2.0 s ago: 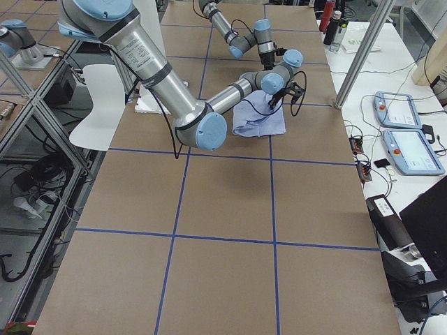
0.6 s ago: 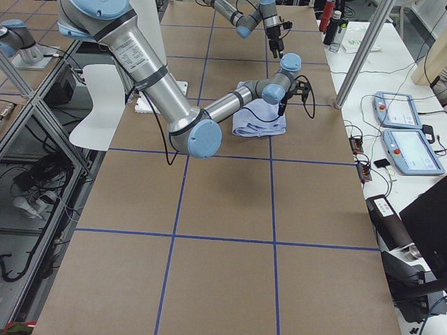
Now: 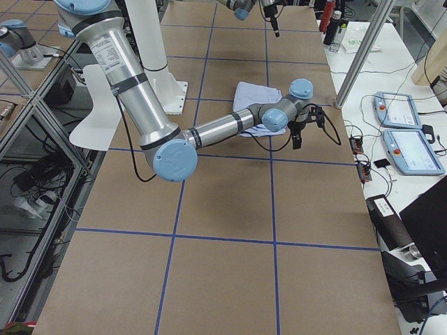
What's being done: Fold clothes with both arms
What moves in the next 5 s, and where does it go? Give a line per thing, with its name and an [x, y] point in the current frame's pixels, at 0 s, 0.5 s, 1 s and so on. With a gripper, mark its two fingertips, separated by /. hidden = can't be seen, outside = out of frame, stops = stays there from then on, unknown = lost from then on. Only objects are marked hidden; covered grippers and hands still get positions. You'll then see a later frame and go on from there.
robot's left gripper: [278, 29]/[277, 32] [277, 6]/[273, 13] outside/[267, 1] outside/[260, 2] outside/[258, 2] outside/[251, 0] outside stops
robot's right gripper: [293, 142]/[298, 159] [289, 185]/[299, 204] [274, 209]/[283, 232] [257, 229]/[263, 254] [260, 225]/[264, 250] [262, 216]/[261, 241] [260, 216]/[259, 241] [258, 218]/[257, 243] [261, 206]/[258, 230] [253, 206]/[251, 229] [248, 203]/[246, 226]

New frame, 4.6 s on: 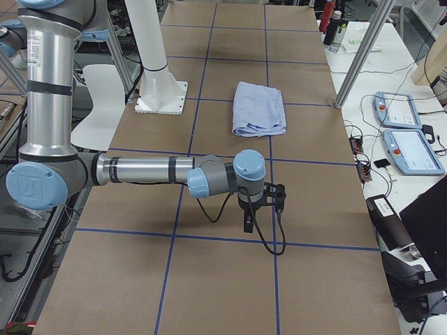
robot's right gripper: [252, 206]/[250, 229] [246, 200]/[244, 223] [237, 199]/[237, 223] [230, 206]/[230, 230] stops

